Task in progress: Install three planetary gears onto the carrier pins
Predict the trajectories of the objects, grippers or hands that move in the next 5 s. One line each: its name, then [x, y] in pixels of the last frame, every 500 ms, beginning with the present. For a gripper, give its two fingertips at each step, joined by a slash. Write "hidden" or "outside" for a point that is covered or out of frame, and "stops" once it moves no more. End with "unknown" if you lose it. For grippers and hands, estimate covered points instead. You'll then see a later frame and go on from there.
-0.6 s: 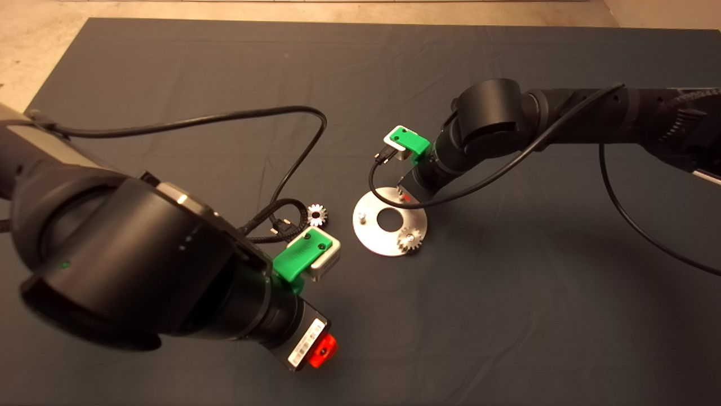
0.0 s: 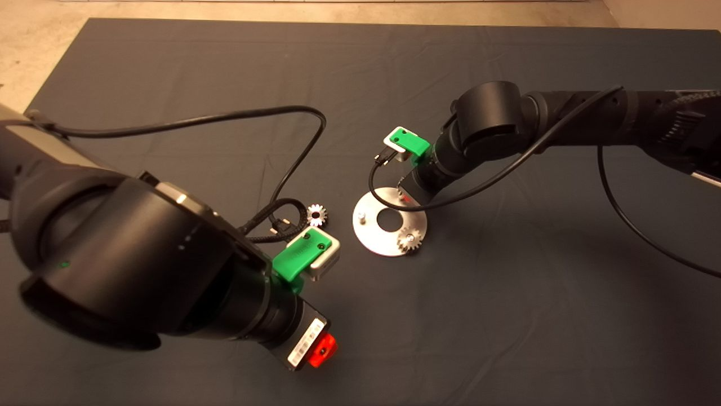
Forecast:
robot's right gripper: [408, 196]/[418, 185] [408, 196]/[418, 186] [404, 198]/[414, 188] [404, 197]/[414, 187] [402, 196]/[413, 186] [402, 196]/[413, 186] [400, 198]/[413, 186] [398, 197]/[418, 179] [400, 206]/[423, 186] [418, 278]/[444, 249] [496, 304]/[524, 271]

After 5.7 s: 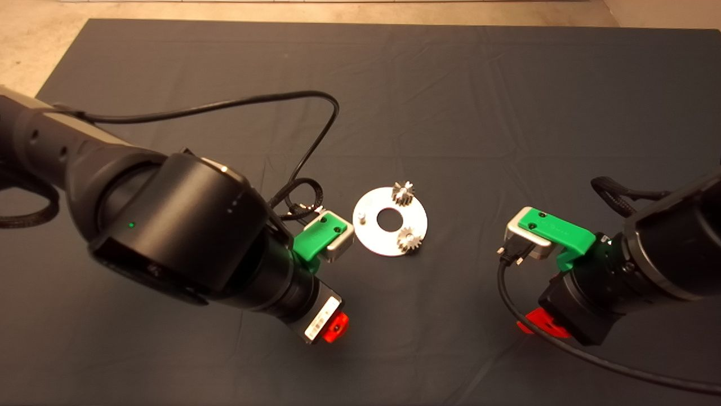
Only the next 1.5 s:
robot's left gripper: [287, 286]/[339, 326] [269, 277]/[320, 314] [274, 223]/[320, 256] [283, 199]/[324, 229]

